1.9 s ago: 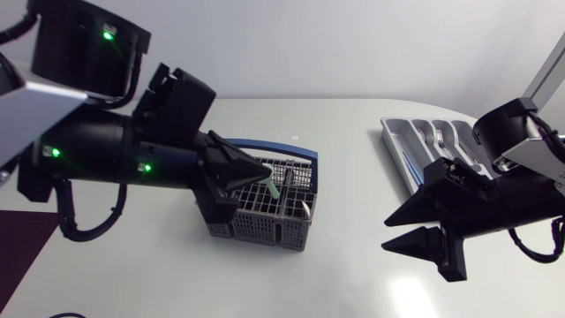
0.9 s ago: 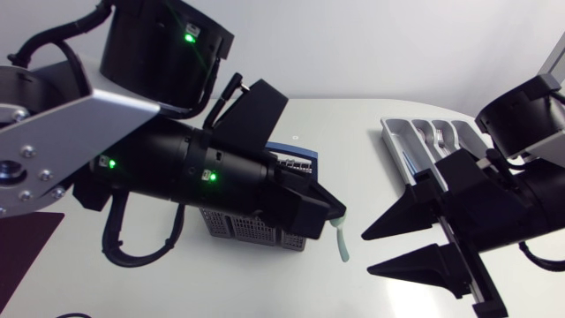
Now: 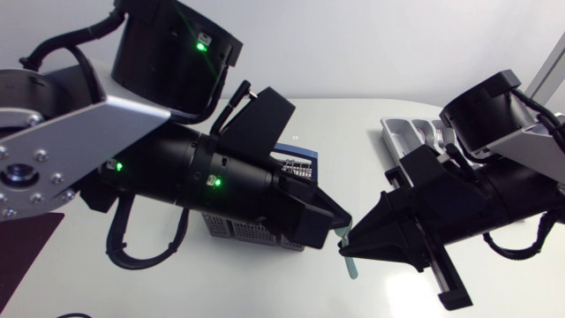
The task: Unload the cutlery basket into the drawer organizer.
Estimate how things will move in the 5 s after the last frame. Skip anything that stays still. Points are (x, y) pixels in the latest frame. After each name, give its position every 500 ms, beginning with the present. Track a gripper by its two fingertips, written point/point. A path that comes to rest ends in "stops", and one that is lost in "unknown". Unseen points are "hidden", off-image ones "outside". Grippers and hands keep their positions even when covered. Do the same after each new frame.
green plastic spoon: (347, 248) (379, 235) (411, 222) (440, 211) (465, 203) (489, 195) (487, 197) (480, 201) (480, 201) (480, 201) hidden
robot's left gripper: (347, 232)/(348, 233) (318, 172)/(353, 178) (272, 164)/(320, 166) (246, 174)/(294, 178) (232, 186)/(278, 194) (226, 192)/(273, 201) (226, 196)/(273, 208) (219, 210)/(265, 225) (214, 221)/(259, 238) (220, 226)/(266, 242) (249, 234)/(297, 242)
robot's right gripper: (338, 256)/(337, 250) (341, 251)/(341, 250) (387, 235)/(387, 234) (441, 224)/(441, 224) (480, 199)/(480, 199) (488, 200)/(488, 200) (496, 203)/(497, 194) (477, 197)/(480, 181) (425, 209)/(429, 193) (388, 222)/(394, 205) (370, 233)/(376, 215)

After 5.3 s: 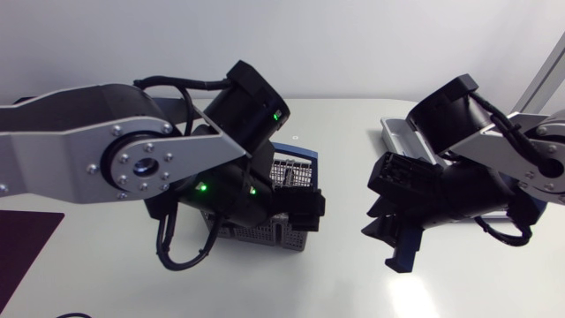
white measuring spoon: hidden (305, 218) (305, 218) (305, 218) (305, 218) (305, 218) (305, 218) (305, 217) (305, 212) (304, 207) (303, 202)
robot's left gripper: (265, 228)/(314, 231) (268, 221)/(315, 208) (280, 218)/(312, 206) (291, 219)/(310, 212) (299, 215)/(311, 211) (303, 215)/(309, 213) (305, 215)/(307, 215) (305, 215)/(306, 215) (306, 203)/(307, 203) (305, 199)/(306, 198) (303, 192)/(304, 192)
robot's right gripper: (363, 237)/(370, 218) (366, 244)/(372, 226) (367, 252)/(373, 234) (369, 253)/(375, 235) (373, 254)/(379, 237) stops

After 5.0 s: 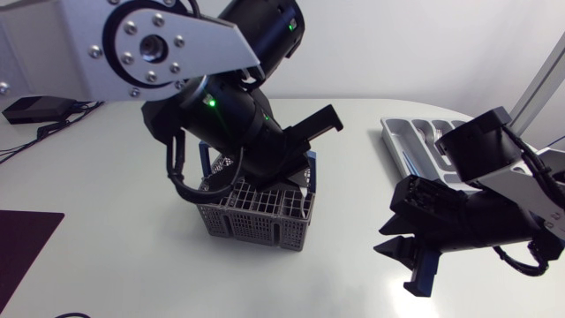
white measuring spoon: (303, 202) (308, 198) (324, 209) (329, 231) (334, 253) (339, 271) (346, 272) (378, 246) (416, 214) (460, 198) (488, 192)
robot's left gripper: (303, 192)/(304, 192) (306, 189)/(307, 188) (323, 211)/(324, 211) (332, 263)/(332, 263) (338, 273)/(339, 274) (340, 277)/(341, 278) (318, 254)/(362, 283) (280, 216)/(335, 229) (241, 198)/(293, 207) (212, 194)/(261, 203) (191, 193)/(237, 205)
robot's right gripper: (375, 253)/(381, 235) (376, 251)/(382, 233) (374, 253)/(379, 233) (363, 273)/(365, 247) (345, 290)/(344, 262) (339, 286)/(338, 270) (338, 280)/(338, 279) (358, 254)/(358, 253) (406, 218)/(407, 218) (455, 199)/(455, 199) (480, 197)/(480, 196)

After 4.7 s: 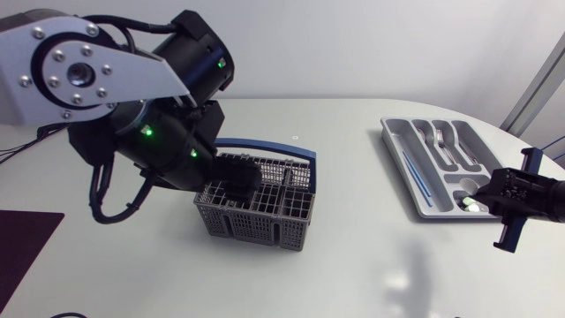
white measuring spoon: (478, 194) (494, 191) (503, 190) (487, 201) hidden hidden hidden hidden hidden hidden hidden
robot's left gripper: (200, 195)/(248, 205) (184, 193)/(230, 206) (172, 198)/(217, 211) (164, 201)/(209, 214) (147, 205)/(193, 217) (138, 213)/(181, 224) (143, 210)/(184, 218) (154, 209)/(194, 216) (167, 212)/(206, 222) stops
robot's right gripper: (468, 198)/(468, 198) (489, 193)/(489, 192) (498, 196)/(498, 195) (499, 201)/(502, 194) (495, 194)/(500, 182) (436, 201)/(442, 188) (367, 227)/(372, 212) (321, 248)/(324, 233) (300, 244)/(304, 230) (308, 230)/(313, 217) (312, 223)/(317, 210)

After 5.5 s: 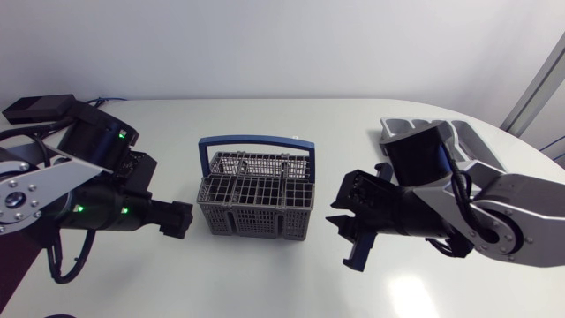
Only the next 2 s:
robot's left gripper: (152, 217)/(193, 227) (131, 215)/(174, 224) (108, 212)/(153, 221) (89, 218)/(136, 226) (63, 190)/(115, 194)
robot's right gripper: (327, 222)/(332, 208) (342, 218)/(349, 202) (403, 187)/(421, 170) (437, 183)/(488, 157) (440, 193)/(495, 181)

